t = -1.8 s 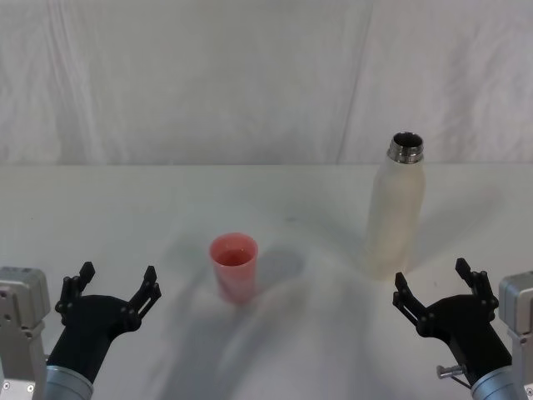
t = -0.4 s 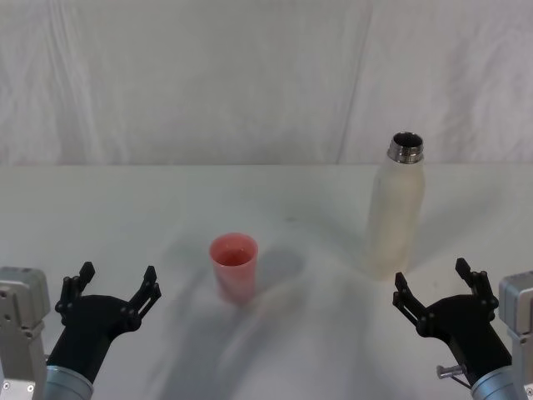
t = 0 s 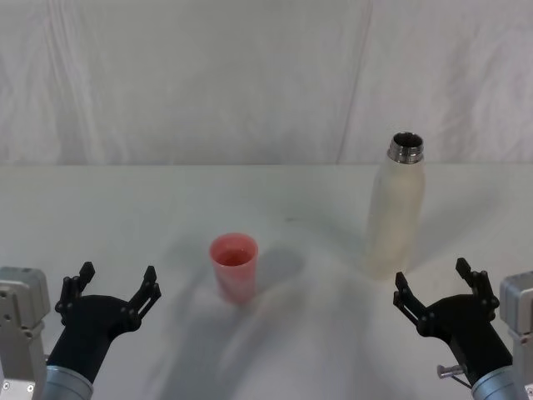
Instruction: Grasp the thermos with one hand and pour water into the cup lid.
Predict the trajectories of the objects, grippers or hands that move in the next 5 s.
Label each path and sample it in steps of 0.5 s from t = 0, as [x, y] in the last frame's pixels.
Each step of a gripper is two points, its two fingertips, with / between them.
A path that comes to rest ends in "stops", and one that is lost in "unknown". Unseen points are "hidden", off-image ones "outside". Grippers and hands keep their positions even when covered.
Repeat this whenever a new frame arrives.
robot's right gripper: [399, 263]/[457, 251] [403, 246]/[461, 236] [395, 218]/[450, 205] [389, 189]/[443, 175] [382, 180]/[434, 166] [377, 180]/[427, 169] [376, 187]/[425, 178] [376, 192]/[426, 183] [372, 191]/[421, 182] [365, 189]/[414, 180] [363, 191]/[411, 182]

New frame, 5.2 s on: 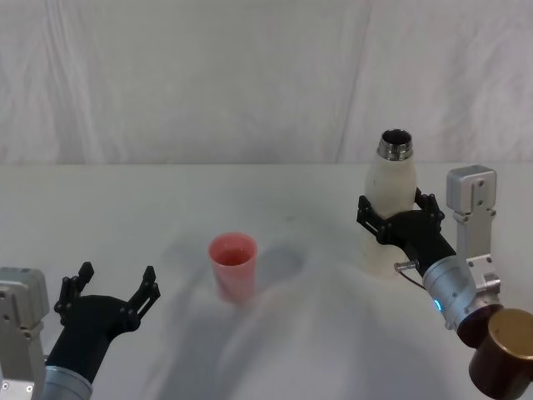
cream thermos bottle: [388, 206] [387, 206] [388, 206] [387, 205] [379, 202] [361, 193] [344, 191] [331, 198] [330, 202] [330, 199] [324, 199]
robot's right gripper: [362, 188]/[410, 180] [362, 186]/[410, 178] [363, 186]/[409, 178] [363, 186]/[409, 178] [360, 177]/[407, 166] [331, 174]/[374, 143] [307, 194]/[341, 151] [300, 206]/[327, 161] [301, 214]/[322, 169] [304, 209]/[324, 164] [297, 209]/[314, 165]

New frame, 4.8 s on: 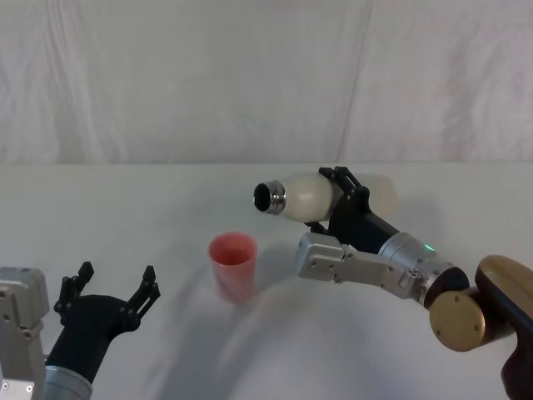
cream thermos bottle: [329, 197] [316, 202] [313, 202] [317, 198] [316, 196] [314, 193] [313, 192] [315, 189] stops
robot's right gripper: [301, 207]/[320, 163] [290, 214]/[306, 169] [287, 216]/[301, 171] [291, 211]/[303, 167] [290, 206]/[300, 163] [290, 208]/[297, 165] [289, 207]/[295, 163] [291, 206]/[296, 163] stops

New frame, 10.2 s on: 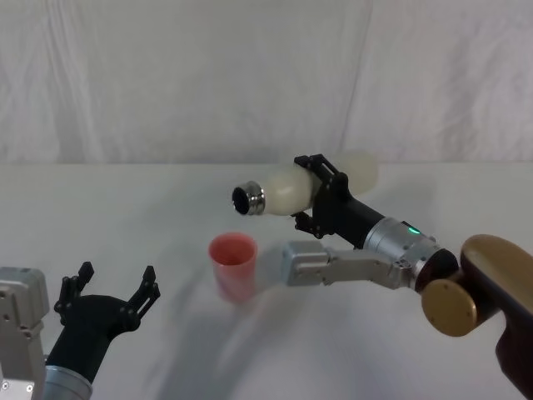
cream thermos bottle: [308, 185] [324, 184] [347, 178] [371, 182] [389, 189] [390, 191] [388, 196] [383, 199] [379, 199] stops
robot's right gripper: [283, 198]/[294, 153] [292, 188]/[323, 146] [316, 173]/[357, 144] [339, 171]/[383, 152] [366, 174]/[413, 162] [363, 169]/[409, 161] [362, 176]/[407, 169] [359, 180]/[404, 172] [355, 179]/[399, 171] stops

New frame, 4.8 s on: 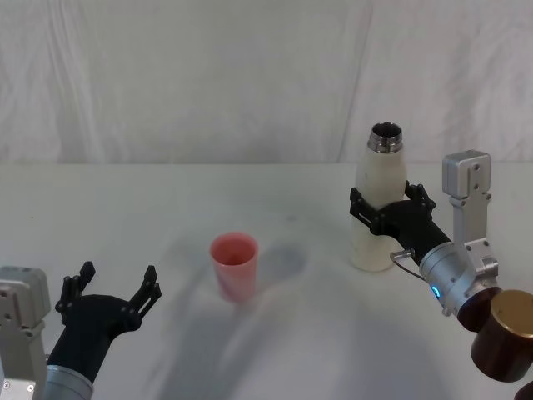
robot's right gripper: [353, 181]/[397, 171] [352, 181]/[398, 171] [352, 181]/[398, 171] [352, 181]/[398, 171] [355, 185]/[401, 175] [361, 196]/[407, 186] [371, 213]/[418, 201] [388, 212]/[439, 203] [396, 215]/[450, 207] [395, 228]/[448, 219] [385, 241]/[438, 229]

